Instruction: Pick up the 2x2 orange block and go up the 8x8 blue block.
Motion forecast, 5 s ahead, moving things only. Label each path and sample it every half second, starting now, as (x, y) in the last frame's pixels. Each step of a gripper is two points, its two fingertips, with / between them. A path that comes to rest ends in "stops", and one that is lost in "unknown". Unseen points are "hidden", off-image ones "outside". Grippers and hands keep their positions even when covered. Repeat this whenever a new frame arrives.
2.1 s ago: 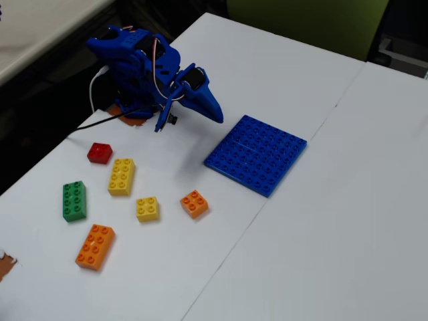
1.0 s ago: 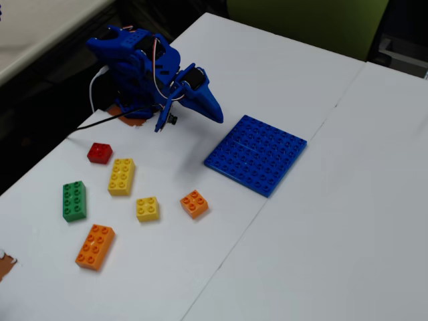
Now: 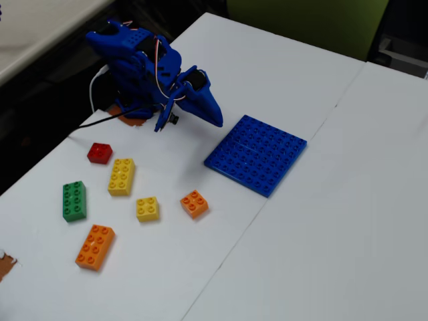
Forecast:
blue robot gripper: (220, 126)/(222, 125) (214, 114)/(217, 112) (212, 130)/(215, 126) (203, 165)/(207, 160) (197, 177)/(204, 170) (191, 189)/(202, 180) (185, 202)/(200, 189) (183, 215)/(202, 198) (184, 217)/(204, 200) (183, 215)/(202, 200) (183, 215)/(200, 202)

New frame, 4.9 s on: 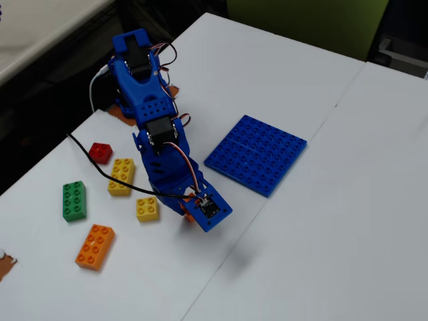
orange 2x2 block: (193, 207) (191, 203) (201, 171) (228, 139) (244, 114) (252, 102) (252, 105) (253, 108) (253, 110) stops
blue robot gripper: (183, 215)/(200, 203) (182, 212)/(199, 199) (191, 179)/(207, 166) (218, 147)/(234, 133) (235, 123)/(249, 107) (243, 111)/(257, 94) (244, 114)/(258, 97) (245, 117)/(258, 100) (246, 119)/(258, 102) stops

